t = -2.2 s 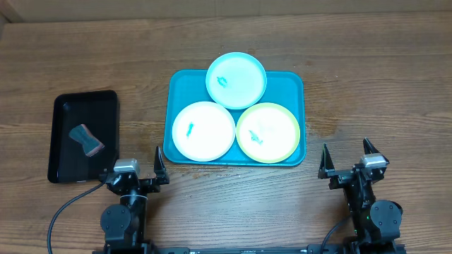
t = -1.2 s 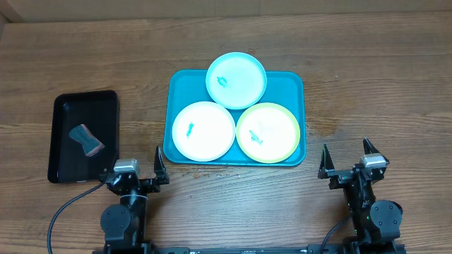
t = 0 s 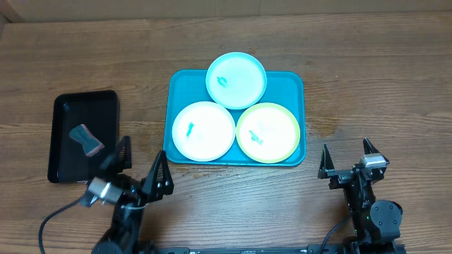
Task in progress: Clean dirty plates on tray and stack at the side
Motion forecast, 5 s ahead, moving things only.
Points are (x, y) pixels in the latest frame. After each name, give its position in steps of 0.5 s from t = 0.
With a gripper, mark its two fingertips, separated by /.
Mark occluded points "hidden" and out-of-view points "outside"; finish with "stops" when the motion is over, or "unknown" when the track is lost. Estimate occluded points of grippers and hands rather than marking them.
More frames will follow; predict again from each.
robot's left gripper: (129, 140)/(161, 154) (105, 134)/(145, 147) (116, 90)/(155, 86) (91, 113)/(123, 91) (73, 139)/(96, 111) (74, 158)/(93, 132) (96, 146)/(99, 142) (79, 149)/(99, 123) (76, 140)/(92, 121) (76, 141)/(93, 121) (83, 134)/(84, 133)

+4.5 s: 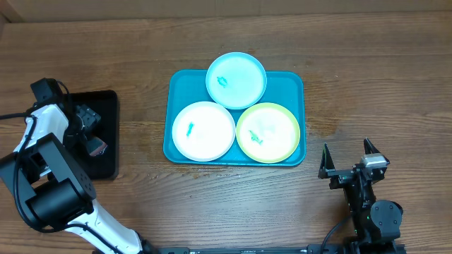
green and pink sponge: (90, 140) (90, 141) (91, 142) (94, 144) (96, 146) (94, 147) (84, 138) (76, 127) (60, 121) (95, 132) (148, 125)
robot's left gripper: (76, 141)/(93, 121) (83, 134)/(84, 133) (83, 152)/(100, 133) (93, 149)/(107, 132) (101, 148)/(104, 145) (88, 144)/(96, 135) (81, 133)/(81, 133) (67, 114)/(67, 114) (59, 122)/(59, 121) (98, 126)/(98, 126) (129, 89)/(129, 89)

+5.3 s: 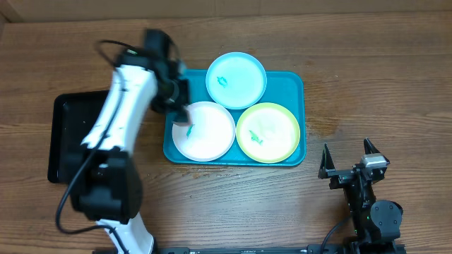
green and pink sponge: (181, 116) (203, 124) (212, 128) stops
robot's left gripper: (188, 110)/(189, 110) (213, 125)/(219, 124) (166, 91)/(199, 81) (163, 94)/(195, 84) (163, 94)/(194, 85) (163, 95)/(194, 85) (164, 95)/(194, 86) (164, 95)/(194, 86) (164, 96)/(194, 87) (174, 105)/(197, 99) (188, 122)/(209, 118)
robot's right gripper: (325, 144)/(364, 140) (325, 144)/(364, 140) (325, 144)/(364, 140) (322, 156)/(363, 134) (324, 111)/(365, 95) (275, 102)/(304, 103) (221, 97)/(240, 93) (219, 116)/(236, 112) (225, 119)/(234, 117) (227, 121)/(235, 119) (229, 120)/(233, 120)

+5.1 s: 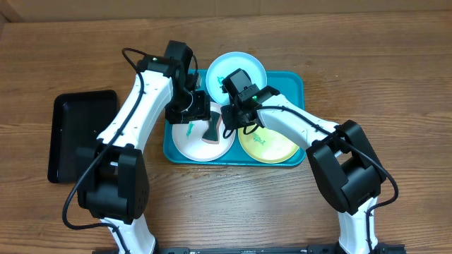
green and pink sponge: (212, 128) (212, 128) (212, 128) (211, 128) (201, 130) (182, 128) (181, 127) (193, 130) (190, 131) stops
robot's left gripper: (189, 122)/(210, 118) (199, 123)/(217, 122) (203, 124)/(218, 123) (205, 126)/(216, 126) (203, 129)/(203, 129) (172, 128)/(172, 128) (185, 117)/(185, 117) (190, 129)/(199, 128) (190, 129)/(191, 129) (187, 126)/(196, 125) (192, 125)/(193, 125)

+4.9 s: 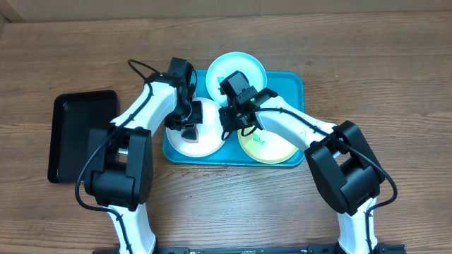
green and pink sponge: (189, 129) (180, 127) (188, 124) (197, 129) (194, 124) (194, 118) (197, 125) (175, 128) (152, 111) (111, 125) (104, 127)
white plate: (196, 127) (196, 125) (197, 123) (198, 122) (197, 121) (198, 120) (197, 122) (200, 129) (203, 125) (197, 94) (194, 88)
robot's left gripper: (192, 125)/(193, 125) (171, 128)/(172, 128) (192, 114)/(192, 114) (208, 130)/(208, 130) (185, 114)/(185, 114) (208, 112)/(208, 112) (195, 120)/(196, 120) (165, 123)/(165, 123) (144, 100)/(144, 100) (103, 120)/(103, 120) (99, 121)/(99, 121)
robot's right gripper: (228, 122)/(231, 121) (228, 122)/(231, 121) (228, 121)/(231, 120) (229, 122)/(232, 121) (227, 121)/(230, 121) (228, 121)/(231, 120) (228, 121)/(231, 120) (229, 121)/(229, 121) (228, 111)/(228, 111) (220, 85)/(220, 85) (201, 79)/(201, 79)

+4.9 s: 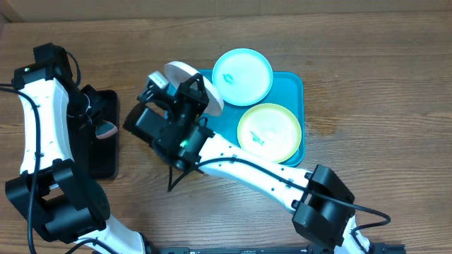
white plate: (194, 88) (194, 90) (200, 88) (256, 61) (333, 79) (349, 92) (347, 94) (346, 97) stops
robot's right gripper: (202, 79)/(202, 79) (202, 79)/(202, 78) (217, 83)/(217, 83) (307, 49)/(307, 49) (370, 89)/(370, 89) (375, 106)/(378, 108) (339, 82)/(354, 94) (259, 52)/(290, 45) (251, 63)/(277, 53) (256, 67)/(272, 60) (256, 72)/(271, 66)

